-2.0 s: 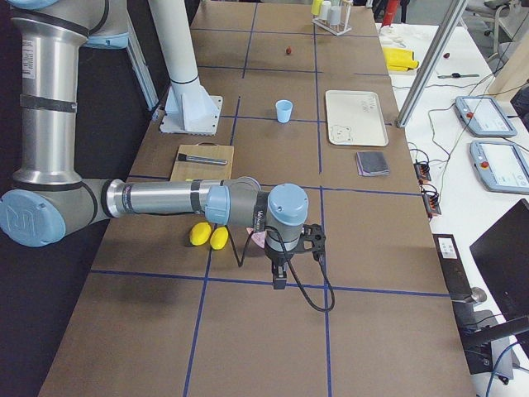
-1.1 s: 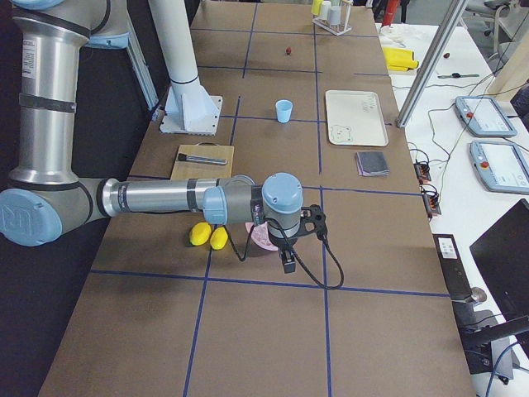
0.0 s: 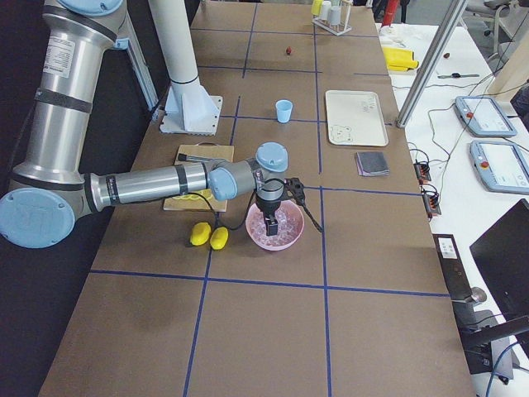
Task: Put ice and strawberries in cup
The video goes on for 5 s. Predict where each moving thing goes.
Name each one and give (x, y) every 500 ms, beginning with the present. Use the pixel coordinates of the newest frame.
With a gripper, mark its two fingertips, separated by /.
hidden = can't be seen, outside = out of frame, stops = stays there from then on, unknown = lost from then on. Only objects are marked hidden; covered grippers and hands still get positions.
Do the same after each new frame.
clear ice cube: (273, 234) (273, 234) (273, 234) (273, 234) (273, 234) (273, 233) (273, 229) (274, 225) (278, 181) (282, 137) (284, 117)
robot's right gripper: (263, 211)/(269, 233) (262, 213)/(266, 234) (265, 216)/(270, 234) (266, 217)/(270, 233) (265, 221)/(269, 237) (267, 223)/(270, 236) (268, 224)/(271, 234) (270, 222)/(271, 227) (280, 189)/(281, 194) (288, 137)/(288, 141) (287, 104)/(286, 108)

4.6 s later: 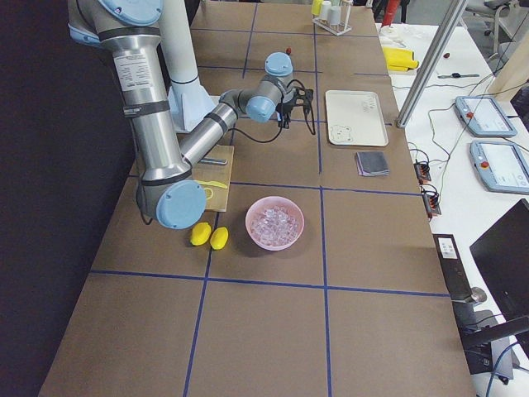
clear ice cube: (283, 127) (284, 115) (284, 107) (284, 102) hidden hidden hidden hidden hidden hidden hidden
robot's right gripper: (288, 126)/(287, 131) (287, 100)/(286, 104) (288, 95)/(287, 99) (288, 97)/(286, 104) (291, 95)/(287, 107) (292, 119)/(289, 131) (279, 161)/(279, 173) (275, 186)/(278, 204) (274, 195)/(277, 212) (273, 201)/(275, 218) (270, 202)/(273, 219)

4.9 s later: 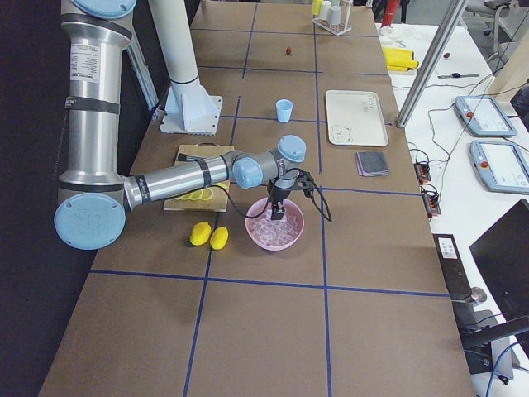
clear ice cube: (274, 218) (274, 218) (276, 209) (279, 181) (282, 153) (281, 129) (280, 106) (279, 98) (279, 100) stops
robot's right gripper: (271, 202)/(273, 218) (269, 204)/(271, 219) (268, 210)/(269, 217) (270, 200)/(271, 205) (278, 153)/(279, 158) (278, 105)/(278, 110) (284, 94)/(283, 98) (281, 97)/(280, 101) (281, 99)/(279, 103) (283, 98)/(281, 105) (285, 96)/(282, 105)

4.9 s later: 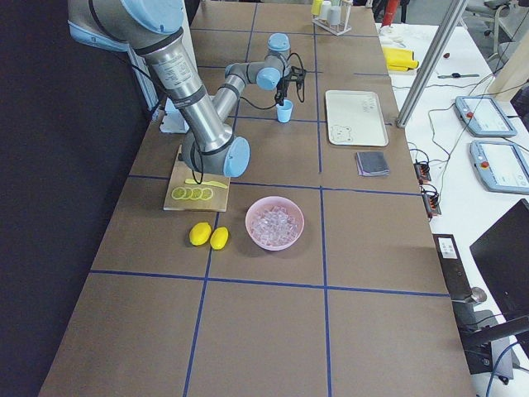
clear ice cube: (285, 219) (285, 219) (285, 219) (285, 219) (285, 219) (285, 219) (285, 219) (285, 218) (285, 213) (285, 209) (290, 184)
robot's right gripper: (284, 97)/(281, 105) (291, 104)/(287, 113) (292, 140)/(290, 152) (284, 176)/(287, 189) (280, 197)/(287, 210) (279, 205)/(289, 220) (278, 209)/(289, 224) (277, 210)/(286, 224) (277, 211)/(284, 223) (279, 215)/(281, 220) (286, 183)/(288, 187)

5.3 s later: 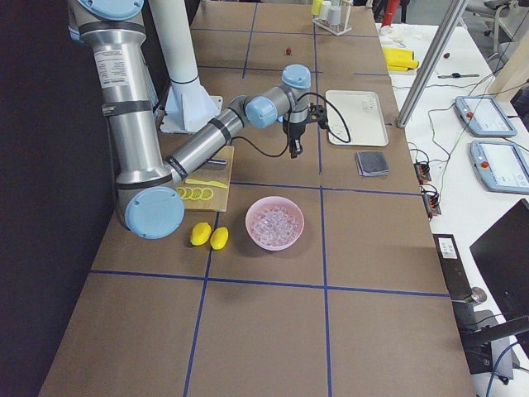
clear ice cube: (296, 156) (289, 134) (283, 113) (279, 103) hidden hidden hidden hidden hidden hidden hidden
robot's left gripper: outside outside outside outside outside outside (286, 4)/(285, 9) (285, 25)/(286, 32) (284, 42)/(285, 51) stops
robot's right gripper: (292, 140)/(293, 144) (289, 100)/(288, 104) (285, 98)/(284, 102) (283, 100)/(282, 104) (285, 96)/(281, 106) (292, 94)/(287, 107) (292, 115)/(287, 134) (289, 140)/(288, 162) stops

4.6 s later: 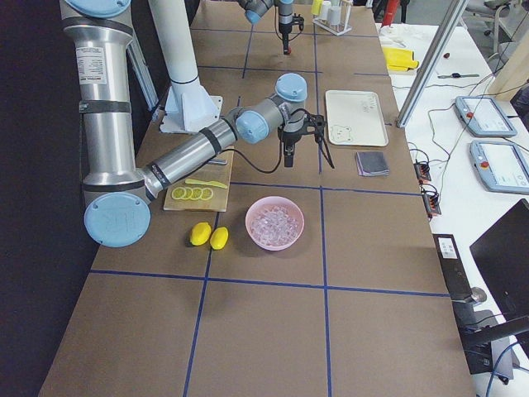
robot's left gripper: (284, 44)/(284, 54) (284, 46)/(284, 55) (284, 46)/(285, 55) (285, 47)/(285, 55) (285, 47)/(286, 54) (286, 49)/(286, 53) (289, 47)/(289, 50) (296, 52)/(297, 54) (283, 75)/(285, 77) (276, 92)/(278, 94) (281, 96)/(282, 98)

